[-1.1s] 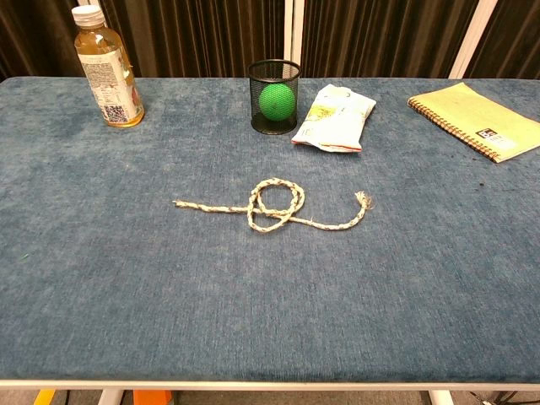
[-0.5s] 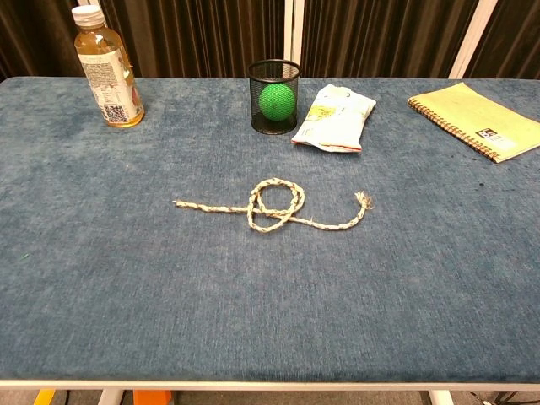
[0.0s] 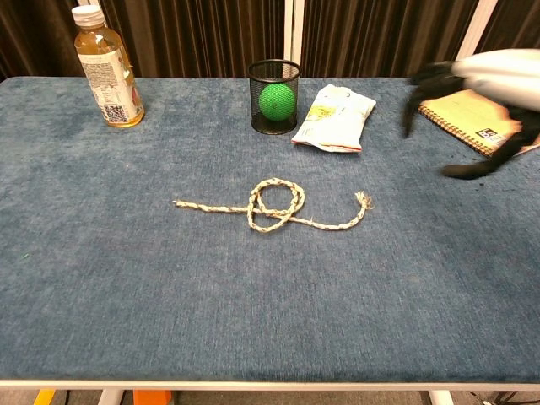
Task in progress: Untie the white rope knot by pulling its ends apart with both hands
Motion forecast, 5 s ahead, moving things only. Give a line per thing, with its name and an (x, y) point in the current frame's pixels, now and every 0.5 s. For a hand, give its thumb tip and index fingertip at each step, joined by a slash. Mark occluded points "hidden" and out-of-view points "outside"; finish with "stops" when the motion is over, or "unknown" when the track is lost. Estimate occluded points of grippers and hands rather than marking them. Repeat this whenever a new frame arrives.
white braided rope: (278, 209) (278, 209) (278, 209) (278, 208) (281, 202) (288, 190) (291, 186) (292, 187) (292, 188) (294, 189) (289, 187)
left robot hand: outside outside outside outside outside outside (167, 189)/(184, 163) (205, 205)/(214, 187) (207, 211)/(212, 199) (211, 207)/(213, 202) (185, 197)/(187, 192)
right robot hand: (444, 171)/(406, 136) (380, 214)/(351, 190) (358, 225)/(342, 212) (353, 220)/(346, 215) (359, 197)/(354, 194) (370, 166)/(364, 163) (375, 160)/(370, 156) (378, 162)/(373, 159) (378, 164)/(373, 160) (380, 166)/(375, 163) (407, 155)/(402, 151)

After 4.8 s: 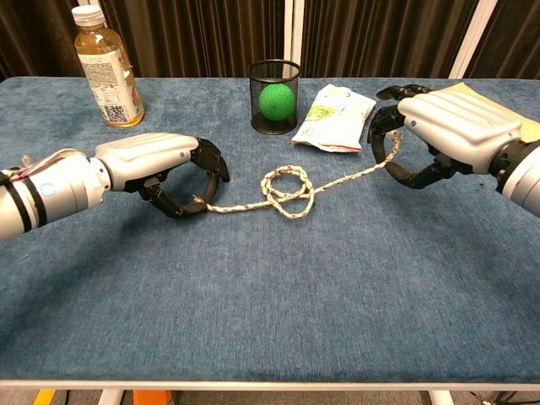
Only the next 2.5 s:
white braided rope: (294, 188) (279, 184) (294, 174) (302, 183) (300, 193) (299, 199)
left robot hand: (207, 206)/(208, 202) (142, 179)/(145, 174) (57, 168)/(58, 164) (42, 181)/(43, 177) outside outside
right robot hand: (386, 165)/(381, 161) (448, 137)/(442, 132) (536, 131)/(530, 126) outside outside outside

